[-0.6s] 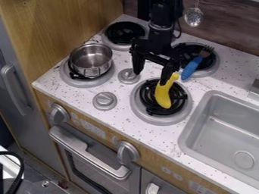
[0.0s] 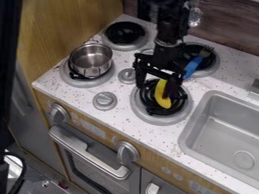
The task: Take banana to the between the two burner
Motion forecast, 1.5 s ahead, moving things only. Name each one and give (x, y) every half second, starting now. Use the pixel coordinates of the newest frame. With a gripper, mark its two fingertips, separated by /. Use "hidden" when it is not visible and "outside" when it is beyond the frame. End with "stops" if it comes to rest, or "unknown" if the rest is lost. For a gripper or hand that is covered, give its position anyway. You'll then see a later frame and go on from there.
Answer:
yellow toy banana: (163, 90) (163, 90) (161, 91) (156, 62)
black robot gripper: (140, 87)/(168, 98) (146, 92)/(174, 102) (147, 97)/(171, 104) (144, 68)/(161, 74)

